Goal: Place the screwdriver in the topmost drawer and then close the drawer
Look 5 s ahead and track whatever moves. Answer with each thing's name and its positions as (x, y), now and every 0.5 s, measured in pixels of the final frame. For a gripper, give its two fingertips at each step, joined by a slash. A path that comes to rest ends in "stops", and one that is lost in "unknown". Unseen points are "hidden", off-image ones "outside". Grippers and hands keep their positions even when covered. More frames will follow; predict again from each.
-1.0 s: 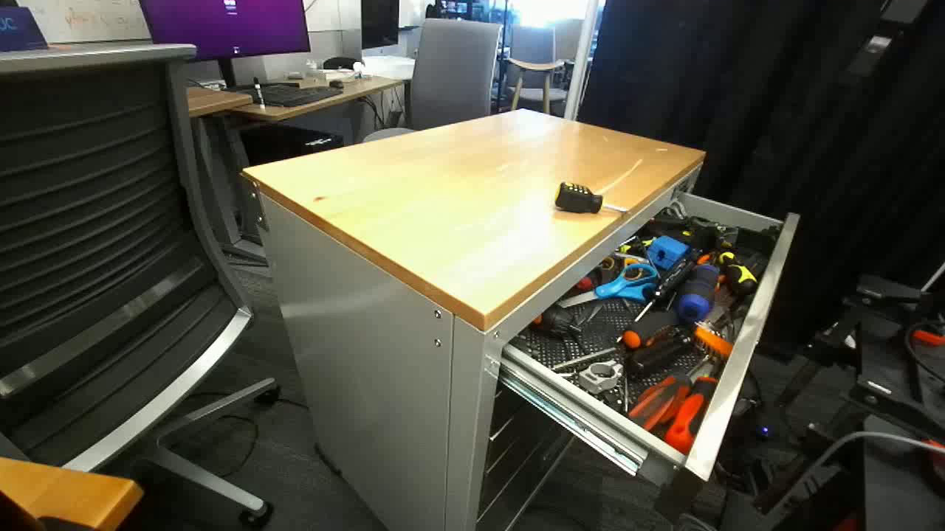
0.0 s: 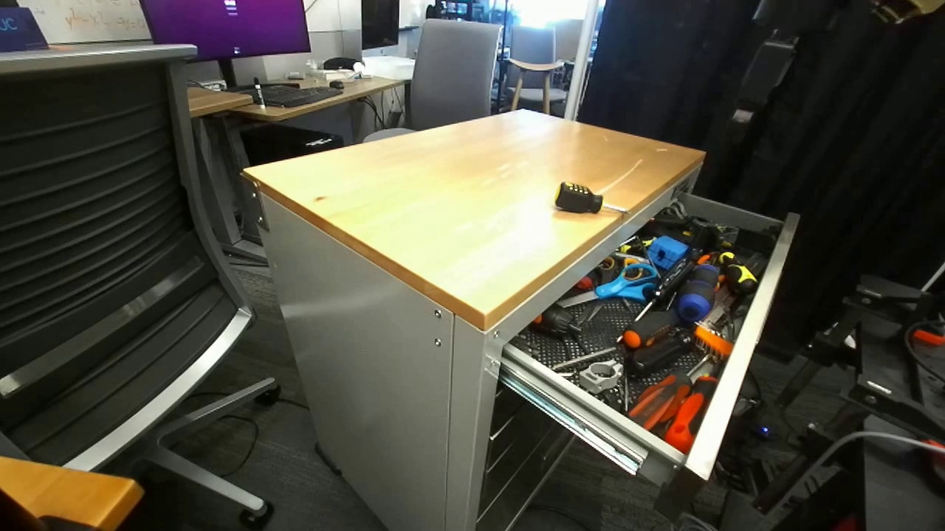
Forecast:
stubby black and yellow screwdriver: (585, 199) (585, 199) (585, 199) (585, 201) (589, 202) (618, 205) (666, 220) (658, 257) (633, 295) (620, 314) (620, 314)
gripper: (742, 124)/(734, 139) (639, 164)/(627, 188) (599, 186)/(585, 209) (587, 202)/(581, 212) (590, 204)/(587, 213) (611, 210)/(610, 220) (670, 209)/(671, 220) (665, 261)/(669, 276) (625, 265)/(631, 295) (708, 266)/(715, 309) (822, 312)/(822, 340)

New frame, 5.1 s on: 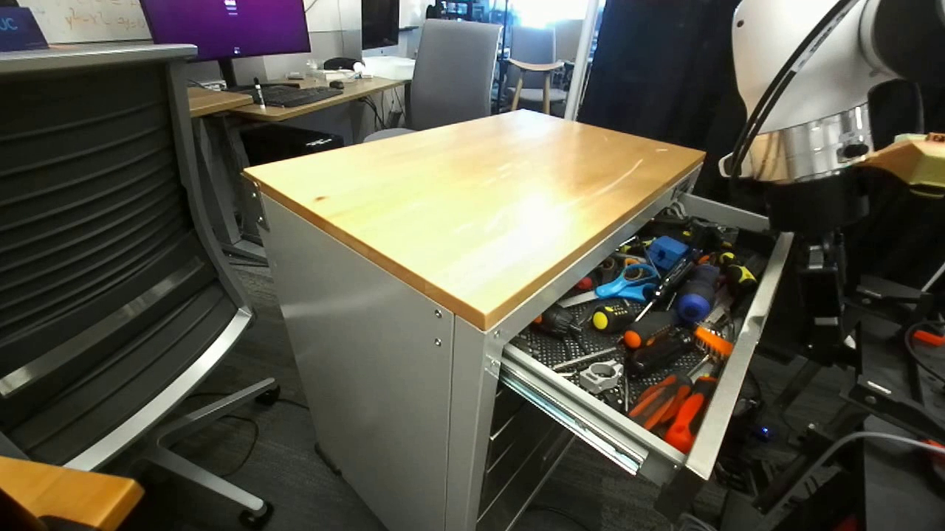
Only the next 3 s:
metal tool drawer with black front: (650, 316) (647, 314) (600, 294) (565, 279) (541, 269) (529, 264) (530, 264)
gripper: (831, 316)/(830, 341) (778, 343)/(777, 345) (705, 317)/(705, 318) (659, 283)/(659, 283) (635, 276)/(634, 276) (613, 267)/(613, 267) (627, 245)/(619, 259)

